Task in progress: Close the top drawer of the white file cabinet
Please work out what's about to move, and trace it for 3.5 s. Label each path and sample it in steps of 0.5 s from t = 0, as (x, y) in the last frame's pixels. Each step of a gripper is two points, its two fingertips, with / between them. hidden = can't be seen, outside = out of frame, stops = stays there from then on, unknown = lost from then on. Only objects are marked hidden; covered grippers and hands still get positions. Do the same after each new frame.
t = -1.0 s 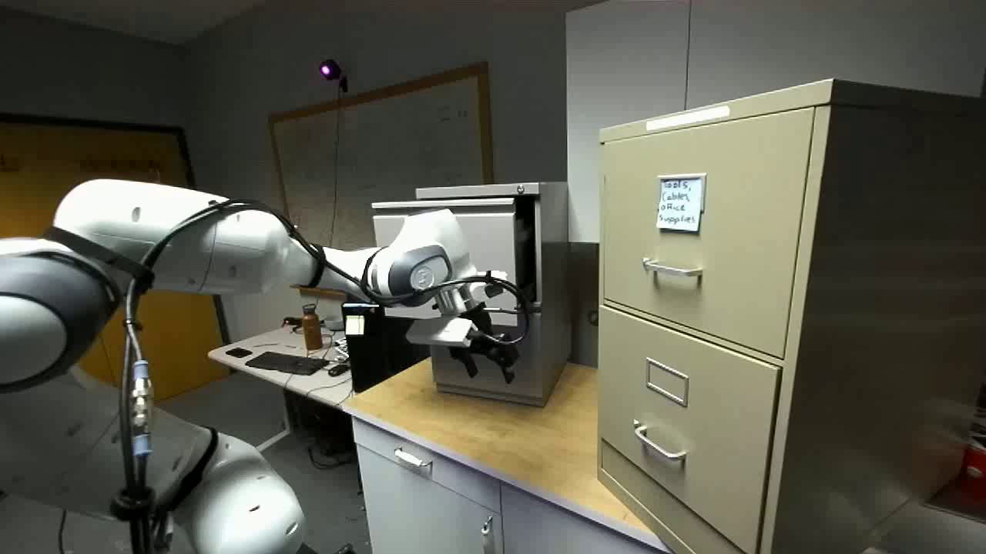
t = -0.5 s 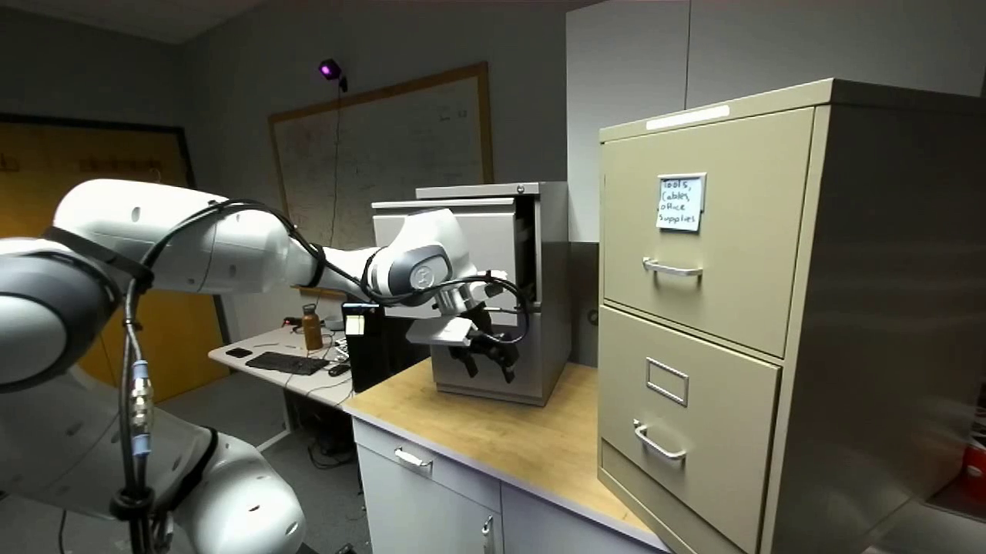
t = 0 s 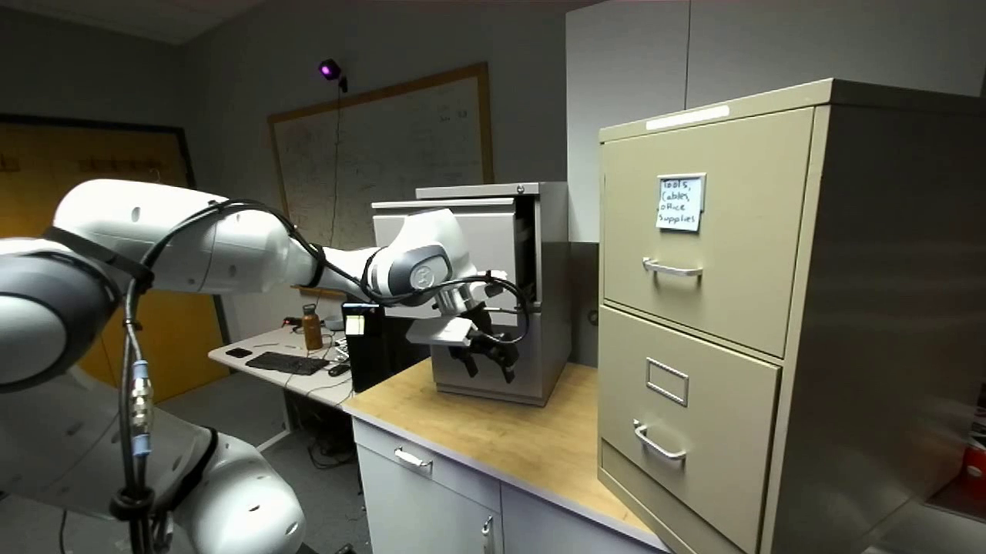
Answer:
white file cabinet drawer: (453, 260) (453, 260) (453, 260) (453, 260) (453, 260) (454, 259) (462, 257) (472, 253)
gripper: (511, 379)/(476, 374) (510, 375)/(475, 371) (498, 337)/(470, 338) (473, 285)/(464, 287) (447, 256)/(445, 257) (431, 245)/(428, 245) (435, 239)/(433, 239) (439, 233)/(437, 233)

